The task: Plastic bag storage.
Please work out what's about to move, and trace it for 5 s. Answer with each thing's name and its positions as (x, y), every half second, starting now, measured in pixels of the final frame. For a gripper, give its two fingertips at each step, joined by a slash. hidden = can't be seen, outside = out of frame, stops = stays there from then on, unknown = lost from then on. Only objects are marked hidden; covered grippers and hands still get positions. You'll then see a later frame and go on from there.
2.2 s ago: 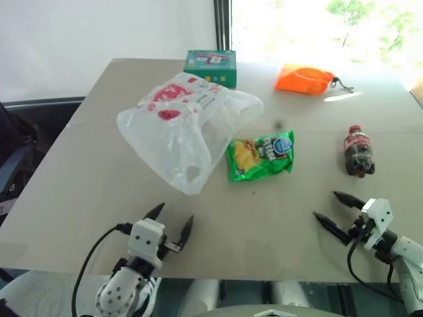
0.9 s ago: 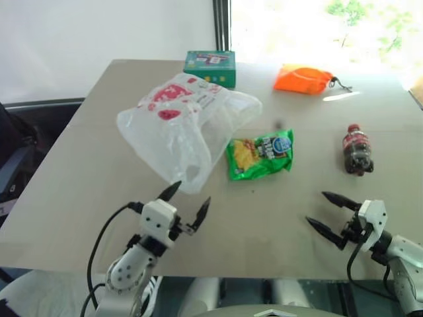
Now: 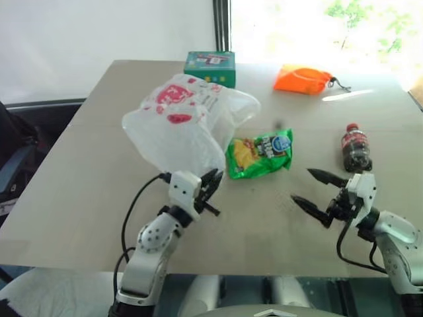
white plastic bag: (188, 127) (189, 129) (189, 129) (187, 128) (189, 125) (186, 125) (182, 126) (175, 127) (169, 125) (167, 125) (158, 132)
green chip packet: (260, 155) (260, 155) (260, 155) (260, 155) (260, 155) (260, 155) (260, 155) (256, 153) (251, 149) (245, 133) (207, 136)
left gripper: (217, 168)/(223, 171) (206, 179)/(208, 180) (197, 177)/(209, 185) (204, 168)/(227, 185) (212, 172)/(231, 188) (207, 171)/(217, 178) (190, 169)/(196, 169) (164, 164)/(170, 164) (164, 161)/(171, 160) (172, 161)/(179, 160) (188, 160)/(194, 160)
right gripper: (290, 195)/(307, 169) (294, 176)/(314, 158) (294, 178)/(313, 160) (292, 196)/(306, 172) (290, 193)/(306, 170) (292, 183)/(309, 162) (285, 168)/(299, 155) (268, 153)/(272, 152) (268, 150)/(271, 151) (264, 134)/(266, 133) (224, 135)/(226, 134)

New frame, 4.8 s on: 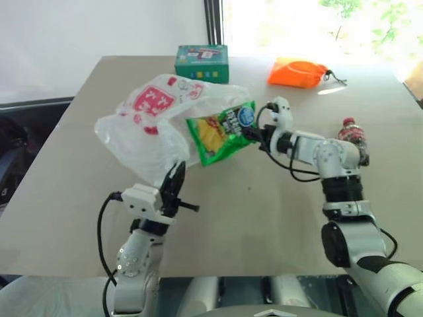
white plastic bag: (168, 125) (143, 142) (164, 120) (199, 112) (219, 124) (232, 127) (241, 128) stops
green chip packet: (222, 132) (185, 143) (196, 91) (234, 108) (224, 142) (229, 143) (234, 144) stops
small cola bottle: (353, 147) (353, 147) (346, 142) (346, 142) (346, 142) hidden hidden (353, 145) (344, 123) (317, 71) (254, 147)
left gripper: (178, 161)/(184, 160) (203, 157)/(210, 160) (210, 164)/(216, 165) (208, 160)/(216, 162) (204, 158)/(211, 159) (203, 157)/(211, 157) (205, 155)/(213, 155) stops
right gripper: (241, 131)/(244, 131) (198, 141)/(200, 139) (211, 103)/(214, 101) (248, 116)/(251, 114) (237, 137)/(244, 132) (267, 121)/(290, 108) (313, 128)/(337, 116) (342, 143)/(357, 134) (335, 124)/(351, 117) (313, 79)/(336, 71) (251, 155)/(266, 140)

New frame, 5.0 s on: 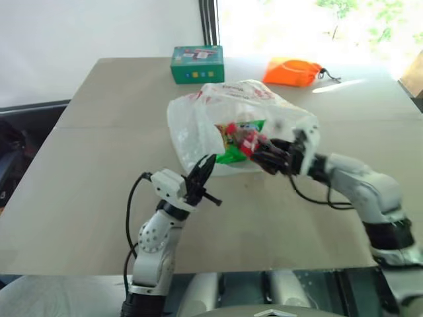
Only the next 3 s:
white plastic bag: (238, 128) (241, 128) (240, 128) (241, 123) (242, 92) (244, 77) (246, 109)
green chip packet: (233, 143) (238, 142) (236, 142) (236, 141) (240, 115) (249, 98) (248, 125)
small cola bottle: (254, 147) (240, 124) (236, 124) (237, 121) (243, 108) (254, 101) (254, 114)
left gripper: (208, 155)/(216, 154) (208, 154)/(216, 154) (208, 154)/(216, 154) (203, 139)/(210, 140) (172, 71)/(180, 71) (148, 36)/(155, 36) (161, 91)/(168, 90)
right gripper: (251, 155)/(266, 140) (251, 106)/(276, 100) (276, 152)/(294, 132) (304, 121)/(321, 115) (324, 71)/(328, 68) (338, 52)/(342, 49) (329, 103)/(332, 101)

